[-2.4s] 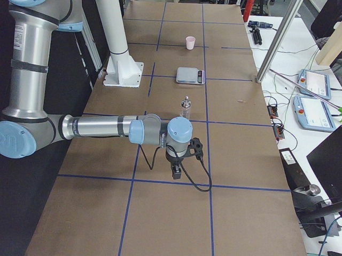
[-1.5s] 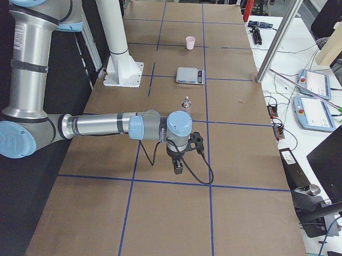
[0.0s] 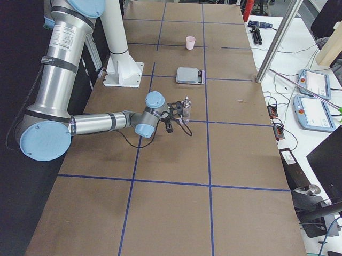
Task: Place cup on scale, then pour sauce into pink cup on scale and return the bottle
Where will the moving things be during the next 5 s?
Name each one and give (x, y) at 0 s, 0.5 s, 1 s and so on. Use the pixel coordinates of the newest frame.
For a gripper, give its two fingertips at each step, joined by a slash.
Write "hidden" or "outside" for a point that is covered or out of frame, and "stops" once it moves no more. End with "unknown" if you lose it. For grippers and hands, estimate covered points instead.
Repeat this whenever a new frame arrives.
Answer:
pink cup: (190, 43) (190, 43) (190, 43) (190, 43) (190, 43) (190, 43) (190, 43) (191, 42) (192, 44) (191, 50) (191, 55)
robot's left gripper: outside outside/(194, 0) (197, 9)/(194, 12) (193, 23)/(191, 26) (193, 30)/(191, 35) (193, 34)/(191, 39) (192, 37)/(191, 40) (192, 38)/(191, 39) (193, 38)/(193, 39) (192, 45)/(192, 46) (190, 53)/(190, 54)

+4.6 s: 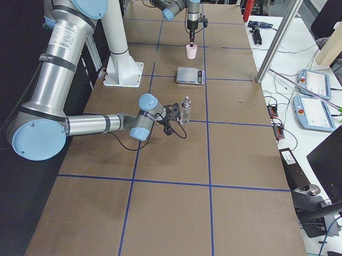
pink cup: (191, 51) (191, 57) (191, 63) (191, 66) stops
robot's left gripper: (192, 47)/(192, 48) (190, 56)/(190, 56) (192, 60)/(192, 60) (190, 62)/(190, 62) (190, 62)/(190, 62) (190, 62)/(190, 62) (190, 62)/(190, 62) (189, 62)/(189, 64) (190, 53)/(190, 57) (195, 41)/(194, 44) (196, 40)/(196, 43)
robot's right gripper: (171, 118)/(173, 132) (171, 119)/(173, 132) (171, 118)/(173, 132) (171, 118)/(173, 132) (171, 118)/(173, 132) (171, 118)/(173, 132) (171, 118)/(173, 132) (171, 118)/(173, 132) (172, 117)/(174, 131) (172, 110)/(174, 123) (170, 108)/(173, 121)

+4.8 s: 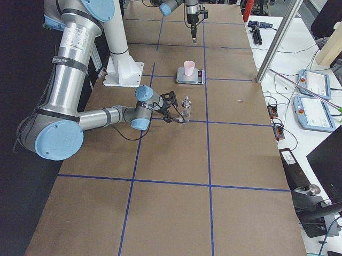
robot's right gripper: (170, 108)/(173, 120) (171, 108)/(174, 120) (174, 107)/(176, 119) (175, 107)/(178, 119) (178, 107)/(180, 119) (178, 109)/(180, 120) (179, 108)/(181, 120) (180, 110)/(181, 121) (181, 110)/(182, 121) (183, 109)/(184, 120) (185, 108)/(186, 120)

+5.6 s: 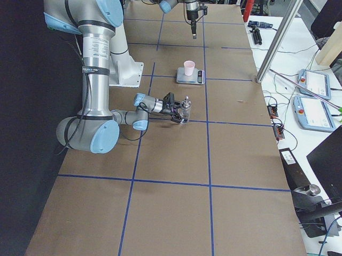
clear glass sauce bottle: (185, 111) (186, 107) (189, 97) (191, 87) (190, 81) (189, 75) (188, 74) (189, 75) (189, 74) stops
robot's left gripper: (196, 36)/(195, 39) (195, 36)/(195, 39) (195, 34)/(195, 37) (195, 31)/(195, 34) (196, 27)/(196, 30) (198, 24)/(197, 28) (197, 25)/(196, 28) stops
robot's right gripper: (187, 109)/(187, 120) (188, 111)/(189, 119) (190, 104)/(191, 112) (193, 91)/(195, 97) (195, 78)/(196, 80) (191, 80)/(193, 78) (189, 80)/(192, 75) (190, 81)/(193, 75) (191, 80)/(195, 74) (192, 80)/(196, 72) (194, 79)/(197, 71)

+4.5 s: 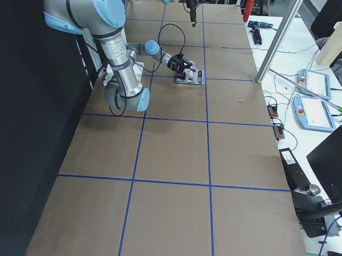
clear glass sauce bottle: (190, 73) (191, 73) (191, 72) (192, 72) (192, 73) (192, 75) (193, 78) (196, 89) (198, 97) (197, 102) (197, 106)
robot's right gripper: (192, 80)/(196, 72) (194, 79)/(197, 71) (194, 79)/(197, 71) (195, 79)/(198, 71) (194, 78)/(197, 71) (194, 81)/(196, 77) (194, 84)/(196, 84) (198, 94)/(199, 99) (200, 101)/(200, 108) (200, 107)/(200, 115) (199, 107)/(199, 114)

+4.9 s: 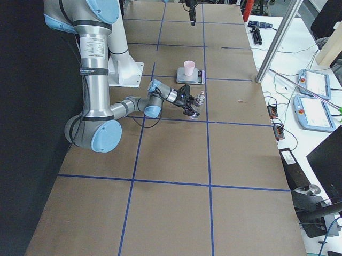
clear glass sauce bottle: (197, 106) (194, 105) (193, 106) (192, 107) stops
robot's left gripper: (195, 23)/(194, 26) (195, 23)/(194, 26) (195, 23)/(194, 26) (195, 23)/(194, 26) (194, 23)/(194, 26) (194, 23)/(193, 26) (194, 23)/(193, 26) (194, 23)/(193, 26) (196, 21)/(195, 25) (202, 11)/(200, 15) outside
robot's right gripper: (200, 107)/(200, 115) (197, 106)/(196, 113) (195, 106)/(195, 114) (195, 107)/(194, 115) (193, 106)/(193, 116) (188, 105)/(188, 115) (180, 107)/(180, 118) (173, 116)/(174, 126) (174, 131)/(176, 142) (186, 146)/(191, 160) (204, 149)/(211, 165)

